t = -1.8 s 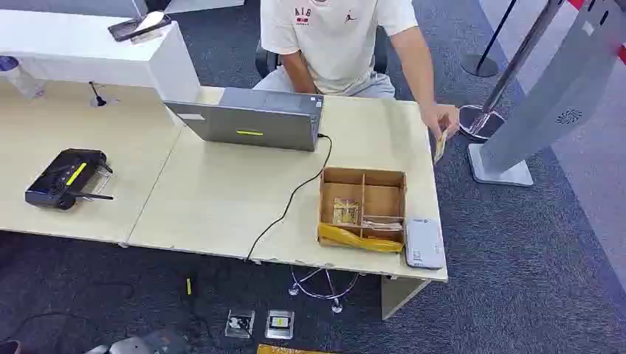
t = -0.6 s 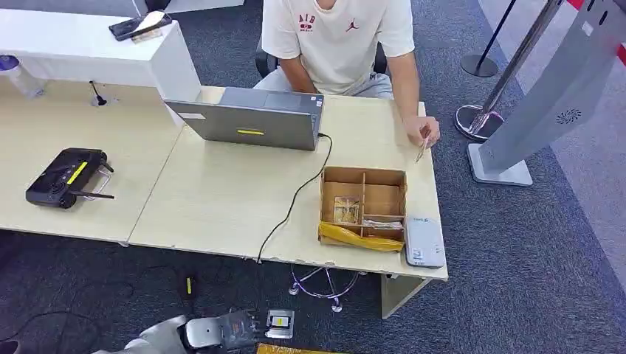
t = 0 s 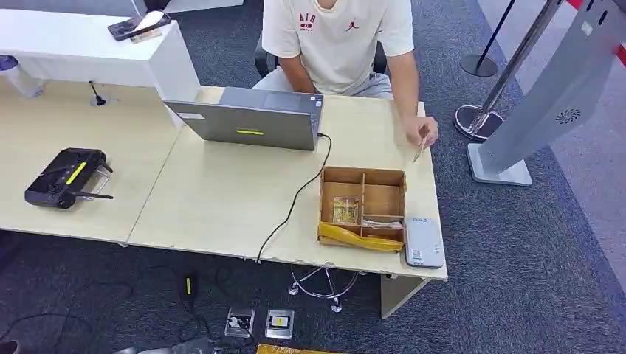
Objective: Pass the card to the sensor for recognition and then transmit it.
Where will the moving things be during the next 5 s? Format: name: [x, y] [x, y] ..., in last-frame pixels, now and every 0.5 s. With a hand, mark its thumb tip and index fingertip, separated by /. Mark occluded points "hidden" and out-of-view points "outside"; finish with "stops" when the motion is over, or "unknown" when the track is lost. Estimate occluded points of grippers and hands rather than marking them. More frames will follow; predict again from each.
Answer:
yellow printed card: [421, 149] [422, 148] [428, 146] [471, 132] [511, 123] [521, 119] [524, 114] [528, 109] [531, 108] [533, 108] [550, 87]
human hand: [419, 144]/[426, 146] [419, 144]/[426, 146] [425, 142]/[432, 143] [464, 126]/[473, 128] [501, 111]/[511, 114] [511, 106]/[520, 107] [514, 101]/[522, 101] [516, 96]/[524, 94] [519, 95]/[527, 93] [522, 95]/[530, 93] [535, 75]/[544, 73]

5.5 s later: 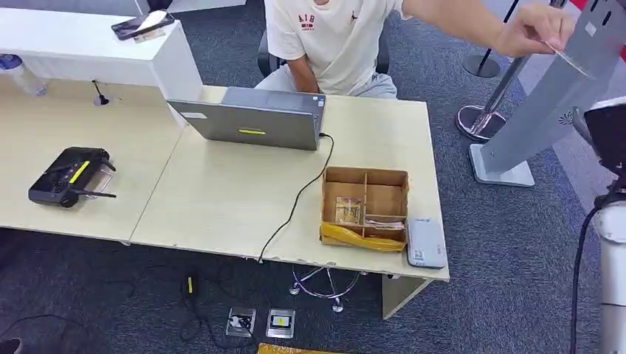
yellow printed card: [570, 61] [537, 75] [538, 78] [541, 86] [526, 122] [492, 177] [458, 215] [436, 221] [419, 225] [424, 224] [427, 225]
human hand: [551, 51]/[560, 48] [516, 65]/[527, 61] [511, 74]/[522, 72] [454, 101]/[462, 104] [401, 132]/[406, 139] [400, 140]/[406, 148] stops
right robot hand: [574, 111]/[618, 98] [539, 92]/[601, 66] [538, 90]/[564, 71] [540, 94]/[543, 79] [528, 128]/[529, 114] [496, 181]/[495, 168] [461, 219]/[460, 206] [438, 224]/[436, 211] [421, 228]/[418, 215] [427, 227]/[425, 214] [431, 227]/[429, 216]

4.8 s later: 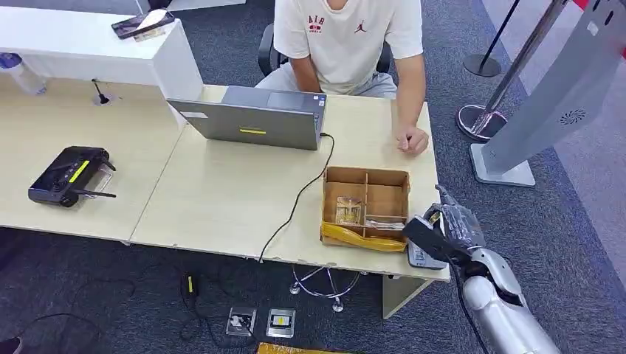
yellow printed card: [427, 224] [427, 228] [428, 227] [441, 211] [482, 152] [473, 136] [465, 121] [400, 130] [380, 139] stops
human hand: [399, 141]/[404, 149] [398, 141]/[403, 149] [398, 141]/[403, 149] [397, 141]/[402, 149] [403, 140]/[406, 147] [426, 132]/[433, 131] [449, 123]/[460, 116] [404, 131]/[411, 137] [411, 150]/[418, 155] stops
right robot hand: [430, 226]/[428, 214] [431, 230]/[429, 218] [432, 229]/[430, 218] [445, 213]/[443, 202] [486, 156]/[484, 143] [480, 141]/[480, 128] [474, 127]/[475, 113] [445, 155]/[461, 116] [436, 187]/[463, 145] [435, 221]/[458, 171] [431, 227]/[452, 170]

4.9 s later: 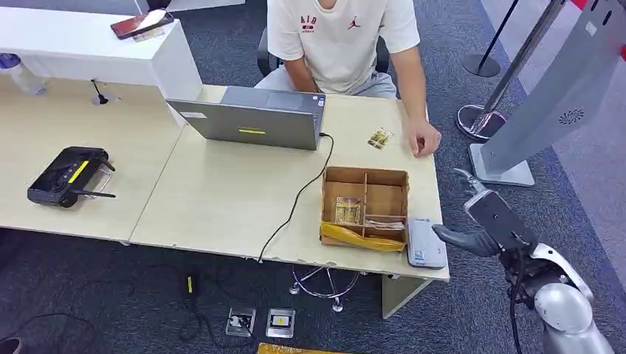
right robot hand: [432, 227]/[455, 169] [425, 229]/[441, 175] [407, 231]/[408, 176] [394, 232]/[388, 177] [391, 233]/[387, 179] [392, 234]/[391, 181] [393, 235]/[394, 183] [393, 236]/[395, 184] [391, 235]/[392, 185] [389, 235]/[390, 185] [388, 235]/[388, 186]

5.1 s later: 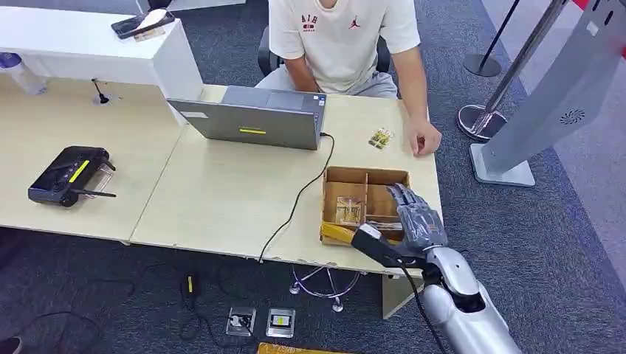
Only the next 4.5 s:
yellow printed card: [383, 225] [387, 218] [389, 215] [400, 202] [424, 165] [431, 135] [421, 143] [416, 147] [408, 172] [390, 206]
human hand: [415, 152]/[421, 155] [415, 152]/[421, 155] [415, 152]/[421, 155] [414, 146]/[420, 151] [414, 136]/[423, 143] [413, 131]/[426, 141] [410, 134]/[421, 142] [411, 139]/[420, 146] [408, 167]/[414, 174] [397, 207]/[405, 211]
right robot hand: [388, 235]/[387, 187] [392, 225]/[393, 211] [394, 221]/[393, 208] [406, 206]/[403, 193] [430, 168]/[426, 154] [440, 138]/[441, 114] [439, 144]/[449, 97] [454, 149]/[479, 87] outside outside

